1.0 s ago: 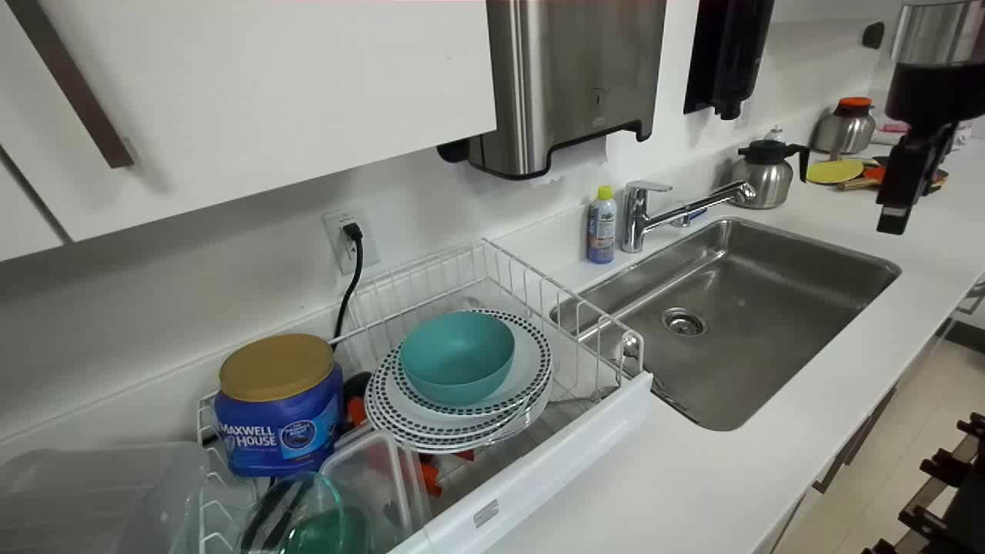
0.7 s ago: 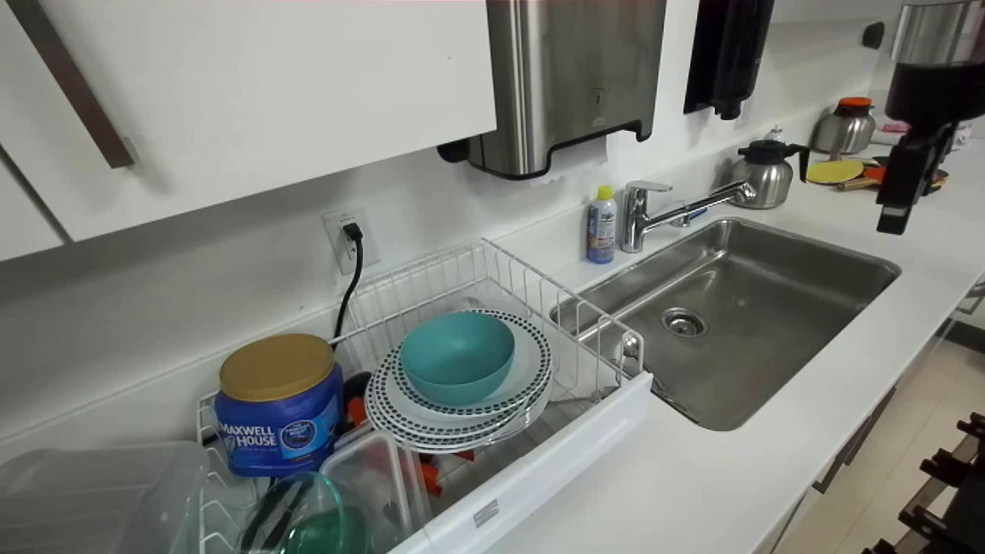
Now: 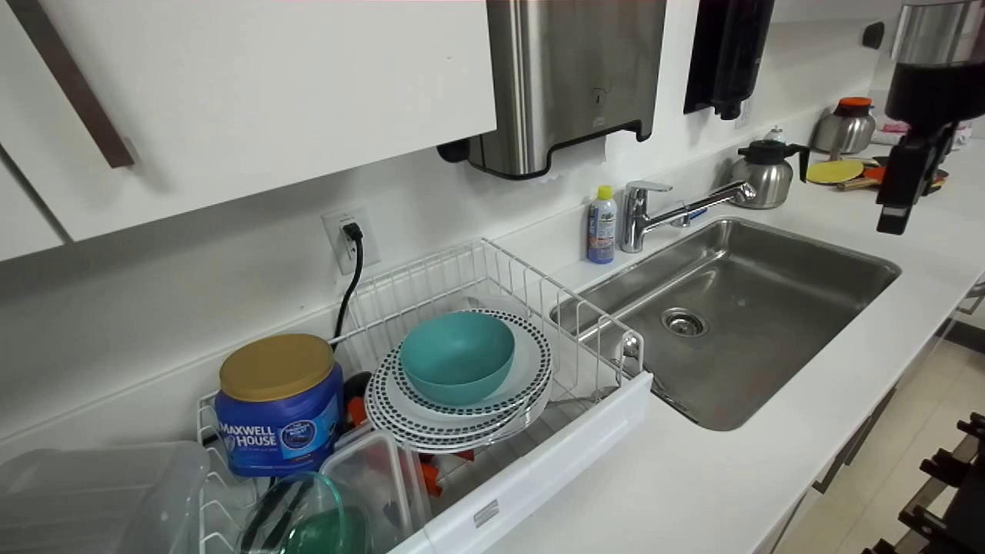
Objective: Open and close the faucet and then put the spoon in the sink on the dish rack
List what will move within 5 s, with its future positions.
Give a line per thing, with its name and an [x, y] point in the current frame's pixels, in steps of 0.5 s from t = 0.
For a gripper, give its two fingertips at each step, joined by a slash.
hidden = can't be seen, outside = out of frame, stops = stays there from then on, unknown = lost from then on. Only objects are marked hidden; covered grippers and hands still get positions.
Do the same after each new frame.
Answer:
gripper: [909, 194]/[887, 230] [845, 171]/[809, 192] [795, 172]/[749, 181] [791, 208]/[744, 215] [783, 213]/[734, 212] [764, 228]/[718, 212] [748, 253]/[709, 229] [719, 252]/[695, 219] [714, 250]/[693, 217] [701, 239]/[691, 203] [693, 223]/[696, 185]

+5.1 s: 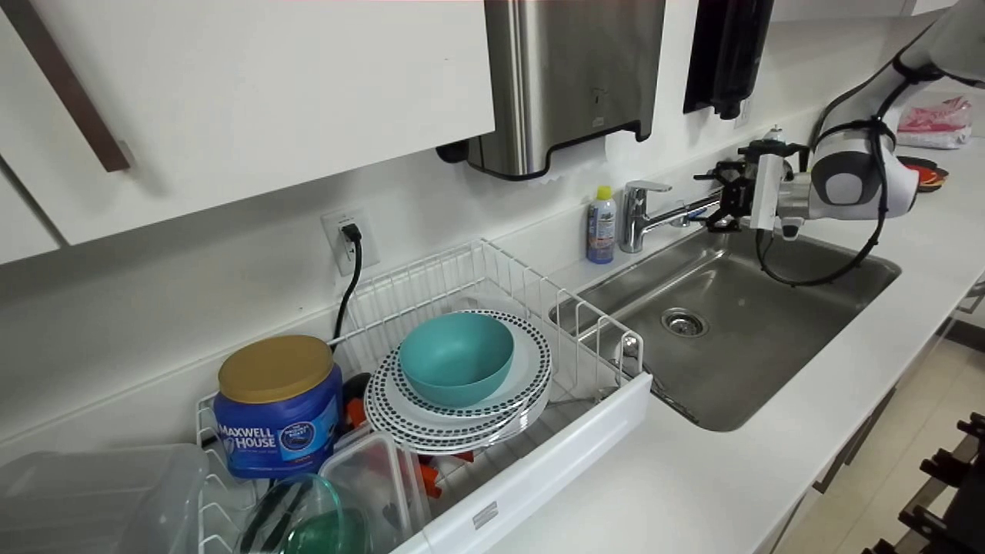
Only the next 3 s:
gripper: [691, 220]/[696, 182] [682, 215]/[687, 176] [682, 213]/[685, 176] [679, 207]/[679, 172] [669, 211]/[665, 177] [666, 204]/[661, 170] [661, 195]/[657, 171]

